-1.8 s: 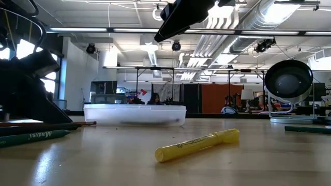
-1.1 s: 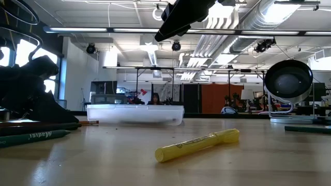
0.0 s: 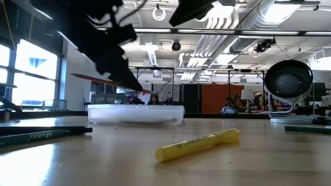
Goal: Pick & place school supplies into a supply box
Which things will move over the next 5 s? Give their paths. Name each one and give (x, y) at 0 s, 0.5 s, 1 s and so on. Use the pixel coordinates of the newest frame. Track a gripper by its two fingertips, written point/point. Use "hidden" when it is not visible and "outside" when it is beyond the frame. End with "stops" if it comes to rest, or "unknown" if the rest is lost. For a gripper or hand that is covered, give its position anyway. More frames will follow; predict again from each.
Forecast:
orange paintbrush: (114, 84) (141, 98) hidden hidden hidden hidden hidden hidden hidden hidden hidden
dark green marker: (310, 130) (310, 130) (310, 130) (310, 130) (310, 130) (309, 131) (309, 131) (308, 131) (280, 129) (247, 127) (242, 131)
robot's left gripper: (141, 92)/(142, 92) (164, 104)/(164, 104) (181, 88)/(183, 88) (184, 39)/(186, 34) (185, 30)/(187, 25) (185, 30)/(187, 25) (185, 30)/(187, 26) (185, 31)/(186, 26) (173, 45)/(175, 39) (154, 17)/(155, 12) (112, 9)/(112, 8)
robot's right gripper: (179, 16)/(174, 21) (221, 29)/(215, 31) (273, 46)/(266, 47) (313, 111)/(308, 107) (307, 120)/(306, 121) (305, 127)/(303, 128) (296, 123)/(293, 126) (279, 147)/(275, 143) (275, 143)/(275, 143) (185, 73)/(185, 73) (174, 76)/(174, 76)

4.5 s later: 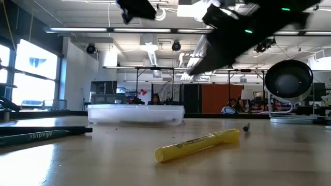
dark green marker: (247, 127) (242, 131) (242, 131) (242, 131) (222, 124) (172, 107) (132, 93) hidden hidden hidden hidden
robot's left gripper: (154, 17)/(155, 12) (112, 9)/(112, 8) (116, 16)/(116, 12) (125, 7)/(126, 6) (127, 8)/(127, 6) (127, 7)/(127, 5) (127, 7)/(127, 5) (126, 7)/(127, 4) (125, 8)/(126, 6) stops
robot's right gripper: (185, 73)/(185, 73) (174, 76)/(174, 76) (253, 119)/(239, 117) (249, 136)/(238, 133) (236, 153)/(234, 152) (173, 63)/(173, 63) (138, 99)/(139, 98) (144, 49)/(145, 49) (293, 45)/(287, 51) outside outside

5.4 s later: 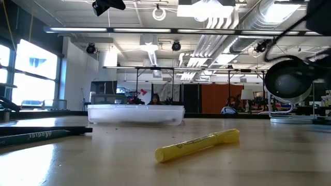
translucent plastic supply box: (136, 115) (137, 115) (139, 115) (141, 115) stops
blue-grey pen: (325, 128) (283, 100) (222, 102) (161, 103) hidden hidden hidden hidden hidden hidden hidden
robot's right gripper: outside (202, 59)/(202, 59) (146, 93)/(147, 93) (143, 96)/(143, 96) (141, 99)/(144, 100) (174, 38)/(174, 43) outside outside outside outside outside

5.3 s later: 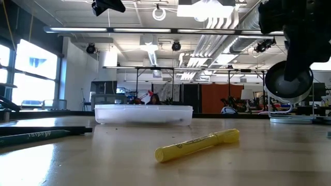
long grey-green pen: (330, 135) (329, 134) (329, 134) (305, 128) (246, 115) (187, 101) (152, 92) hidden hidden hidden hidden
robot's left gripper: (125, 12)/(125, 10) (124, 18)/(124, 16) (134, 25)/(135, 23) (136, 23)/(136, 22) (136, 23)/(136, 21) (133, 19)/(133, 17) (111, 16)/(111, 14) (111, 21)/(111, 20) (58, 37)/(58, 35) outside outside
robot's right gripper: (287, 78)/(287, 78) outside outside outside (251, 113)/(251, 113) (156, 60)/(156, 60) (115, 96)/(115, 96) (119, 87)/(121, 85) (173, 44)/(172, 44) (209, 56)/(208, 54) (213, 67)/(211, 64)

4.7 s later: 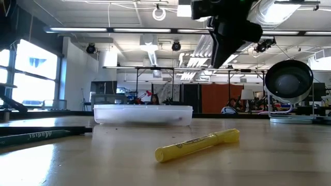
black pen: hidden hidden hidden hidden (59, 92) (125, 86) hidden hidden hidden hidden hidden
yellow highlighter: (197, 145) (197, 145) (197, 145) (197, 145) (197, 145) (197, 145) (197, 145) (196, 144) (195, 142) (193, 140) (192, 139)
robot's left gripper: outside outside outside outside (70, 84)/(71, 84) (156, 73)/(157, 72) (153, 94)/(153, 94) (145, 44)/(144, 40) (126, 3)/outside outside (86, 14)/(85, 11)
robot's right gripper: (215, 69)/(213, 65) (209, 64)/(208, 61) (208, 63)/(207, 61) (207, 63)/(206, 61) (201, 62)/(201, 59) (219, 69)/(216, 68) (229, 101)/(219, 99) (231, 84)/(212, 86) (221, 139)/(202, 135) (209, 155)/(197, 151) outside/(201, 176)

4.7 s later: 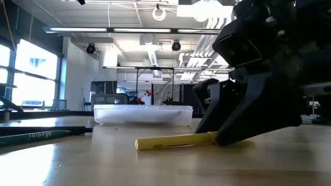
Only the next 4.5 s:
yellow highlighter: (192, 139) (192, 139) (154, 55) hidden hidden hidden hidden hidden hidden hidden
robot's left gripper: (84, 4)/(84, 3) (93, 11)/(92, 9) (97, 6)/(96, 4) (99, 5)/(98, 3) (100, 7)/(99, 5) (101, 8)/(100, 6) (106, 3)/(106, 1) outside outside outside
robot's right gripper: (217, 182)/(202, 174) (208, 181)/(199, 175) (153, 57)/(153, 57) (140, 95)/(140, 95) (153, 65)/(152, 65) (261, 38)/(253, 42) outside outside outside (214, 75)/(213, 75)

